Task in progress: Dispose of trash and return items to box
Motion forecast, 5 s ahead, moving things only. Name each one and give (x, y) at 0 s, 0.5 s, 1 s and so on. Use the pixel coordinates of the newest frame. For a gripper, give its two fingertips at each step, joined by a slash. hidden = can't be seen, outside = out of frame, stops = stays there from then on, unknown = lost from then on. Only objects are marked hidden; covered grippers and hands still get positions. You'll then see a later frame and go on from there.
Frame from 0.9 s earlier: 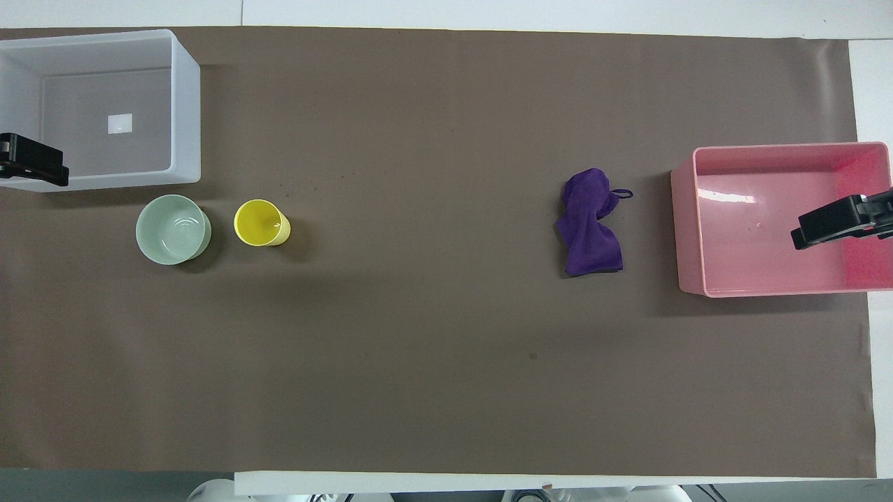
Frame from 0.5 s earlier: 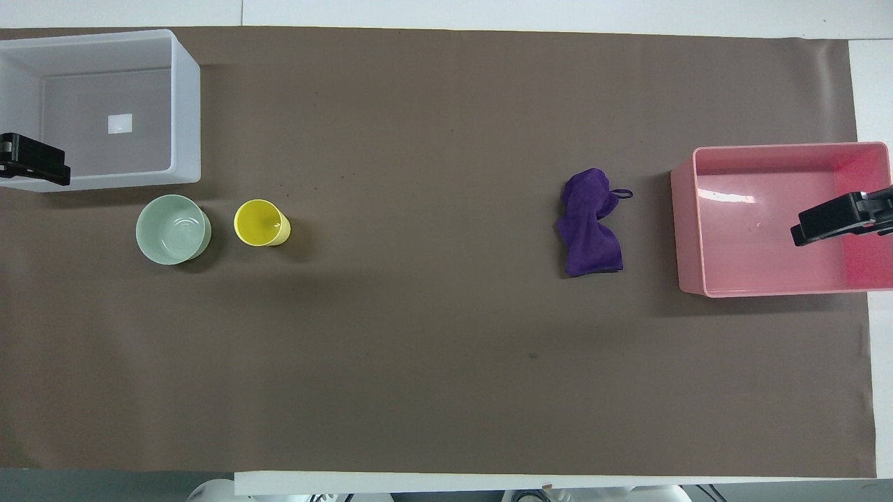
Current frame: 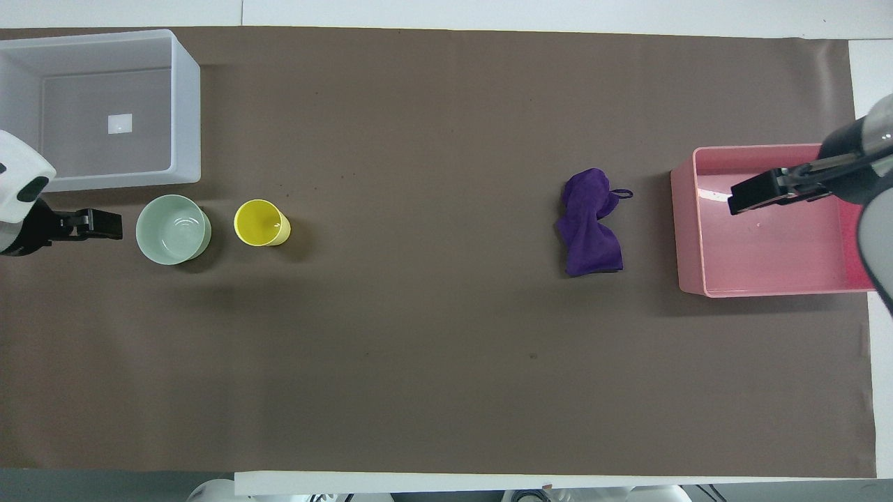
pale green bowl: (173, 230) (173, 230) (173, 230) (177, 237) (104, 174) (104, 110) (131, 116) stops
purple cloth: (590, 224) (590, 224) (590, 224) (598, 221) (660, 201) (807, 199) (809, 231) (779, 240) (768, 239) (760, 238) (760, 238)
robot's left gripper: (112, 229)/(44, 235) (160, 236)/(106, 243) (172, 236)/(137, 243) (156, 240)/(152, 241) (66, 202)/(63, 202) (72, 125)/(70, 126) (104, 130)/(102, 131) (116, 118)/(102, 123) (103, 93)/(52, 110) (217, 151)/(162, 167) (254, 211)/(202, 227)
robot's right gripper: (806, 194)/(736, 206) (653, 183)/(600, 193) (602, 203)/(565, 211) (587, 210)/(583, 210) (647, 188)/(642, 189) (801, 181)/(795, 182) (816, 215)/(810, 216) (793, 226)/(773, 228) (807, 206)/(754, 211) (796, 192)/(735, 196) (848, 226)/(776, 232)

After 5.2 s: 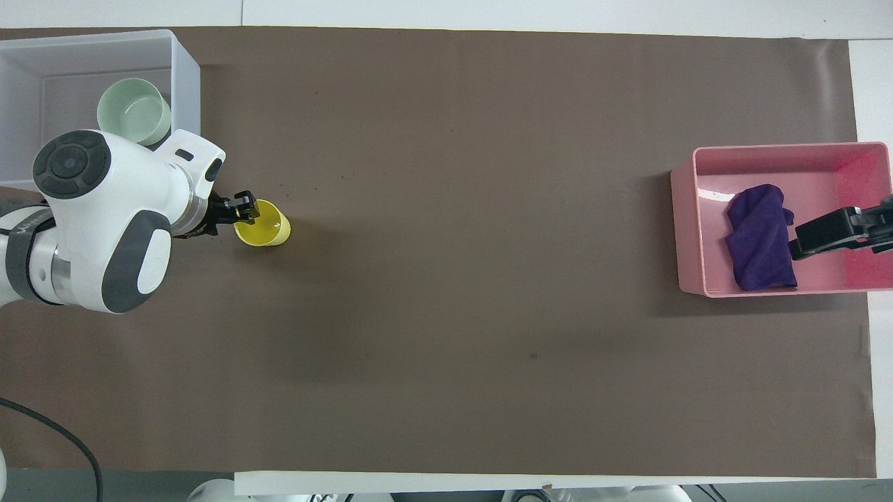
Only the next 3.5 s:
yellow cup: (261, 223) (255, 217) (180, 128) (102, 89) (122, 105) stops
robot's left gripper: (251, 217)/(211, 229) (235, 223)/(233, 224) (149, 135)/(147, 136) (65, 96)/(63, 98) (94, 111)/(92, 113) (91, 83)/(63, 106) (44, 129)/outside (15, 206)/outside
robot's right gripper: (868, 243)/(793, 249) (884, 246)/(810, 252) (878, 237)/(805, 243) (885, 228)/(810, 236) (878, 228)/(803, 237) (885, 229)/(810, 237) stops

